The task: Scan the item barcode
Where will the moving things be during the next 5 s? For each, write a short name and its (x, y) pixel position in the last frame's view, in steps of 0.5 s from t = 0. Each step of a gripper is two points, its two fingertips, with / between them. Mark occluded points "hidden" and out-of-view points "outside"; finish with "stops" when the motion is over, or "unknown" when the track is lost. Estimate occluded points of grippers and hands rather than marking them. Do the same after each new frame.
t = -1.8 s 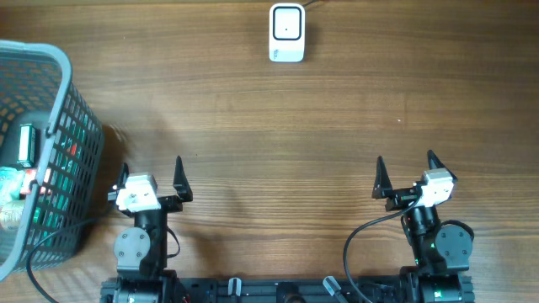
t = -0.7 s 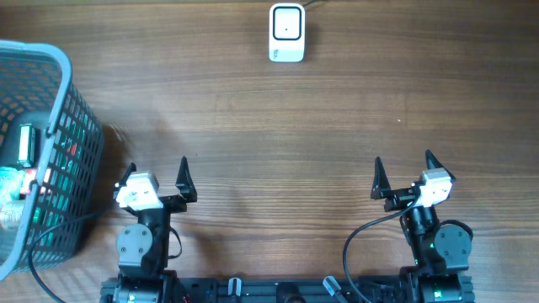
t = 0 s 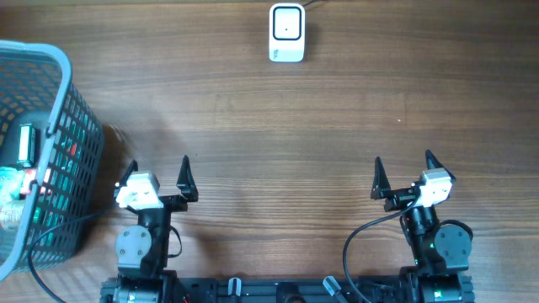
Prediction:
robot's left gripper: (139, 162)/(183, 158) (139, 144)/(187, 147) (143, 133)/(192, 137) (98, 94)/(152, 79) outside/(2, 97) outside (20, 180)/(29, 135) (33, 190)/(42, 146) (46, 203)/(56, 161) (9, 194)/(24, 148) (15, 226)/(32, 180)

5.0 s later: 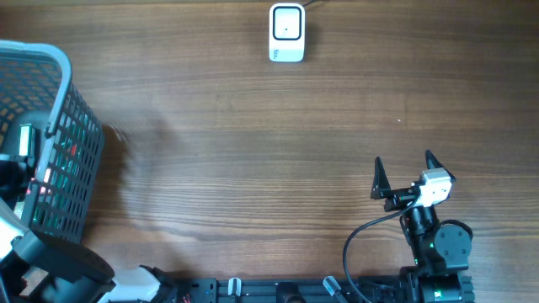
grey plastic basket: (42, 155) (42, 155) (42, 155) (42, 155) (45, 157) (50, 161) stops
white jar with green lid: (12, 215) (12, 215) hidden hidden hidden hidden hidden (61, 71) (193, 90) (224, 92) (268, 121)
slim green and white box: (27, 145) (27, 145) (27, 145) (27, 145) (32, 145) (41, 147) (45, 148) hidden (45, 148) stops
small pink packet: (35, 180) (35, 180) (35, 180) (35, 180) (39, 182) (47, 184) stops
light teal wipes packet: hidden (8, 190) (8, 190) hidden hidden hidden hidden hidden (19, 199) stops
dark green 3M gloves bag: (57, 181) (57, 181) (57, 181) (57, 181) (62, 182) (72, 186) stops
robot's left gripper: (15, 226)/(32, 180) (11, 256)/(17, 209) (21, 239)/(24, 198) (34, 225)/(36, 203) (24, 178)/(31, 152) (24, 180)/(33, 152) (18, 185)/(28, 156) (3, 114)/(14, 89) (212, 84)/(235, 75) (212, 93)/(234, 85) (265, 123)/(289, 121)

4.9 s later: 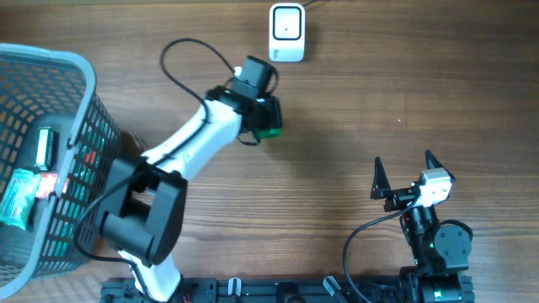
white jar with green lid: (266, 120) (279, 128) (286, 133) stops
slim green and white box: (45, 148) (45, 148) (45, 148) (45, 148) (45, 148) hidden hidden (25, 80) (152, 88) (234, 134) (257, 154)
robot's left gripper: (255, 118)/(278, 115) (247, 103)/(288, 102) outside outside/(40, 110) (28, 143)/(70, 131) (50, 157)/(69, 149) (53, 156)/(58, 153) (33, 98)/(39, 94) (172, 86)/(179, 87) (243, 146)/(249, 146) (222, 138)/(259, 143)

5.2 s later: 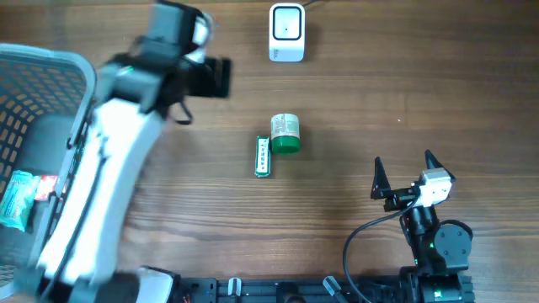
small pink packet: (49, 187) hidden hidden hidden hidden hidden (230, 166) stops
robot's left gripper: (173, 69)/(223, 75) outside (43, 203)/(43, 168) (70, 184)/(71, 177) outside (221, 134)/(224, 133) (207, 162)/(248, 154) (6, 188)/(16, 123) (15, 215)/outside (42, 210)/(16, 185) (25, 215)/(19, 210)

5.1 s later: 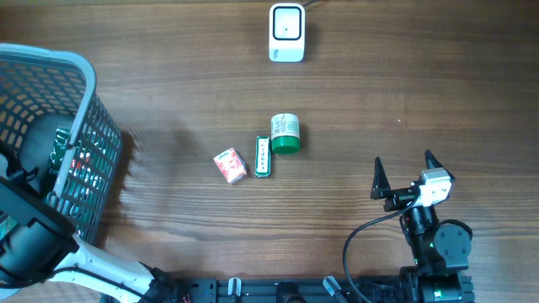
light teal wipes packet: hidden (19, 140) (47, 65) (220, 94) (313, 148) (319, 169) stops
dark green 3M gloves bag: (67, 190) (65, 190) (65, 190) (65, 190) (65, 190) hidden (65, 190) (58, 183) (46, 171) (40, 151) (50, 91)
robot's left gripper: (20, 215)/(20, 215) (24, 139)/(24, 139) (33, 73)/(33, 72) (244, 102)/(244, 102) (316, 170)/(318, 171) (239, 77)/(288, 92) outside (48, 199)/(16, 173) (76, 200)/(62, 184) (57, 175)/(57, 175) outside

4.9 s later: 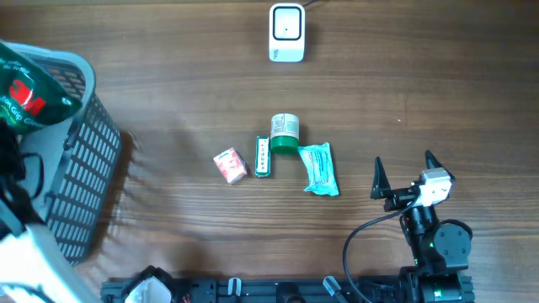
grey plastic basket: (51, 162) (51, 162) (51, 162) (51, 162) (51, 162) (51, 162) (49, 160) (38, 152) (43, 155) stops
dark green 3M gloves bag: (25, 88) (150, 103) (258, 128) (324, 144) (327, 147) (329, 150) stops
robot's left gripper: outside (152, 101)/(152, 101) (305, 119)/(305, 119) (314, 120)/(336, 150) (184, 31)/(244, 43) (144, 109)/(145, 109) (132, 129)/(132, 129) (121, 88)/(121, 87) outside outside outside
robot's right gripper: (378, 158)/(424, 151) (377, 158)/(424, 151) (378, 158)/(424, 151) (378, 158)/(424, 151) (378, 158)/(424, 151) (377, 158)/(424, 151) (378, 158)/(424, 151) (378, 158)/(424, 151) (378, 158)/(424, 151) (373, 159)/(416, 152) (342, 181)/(351, 181)

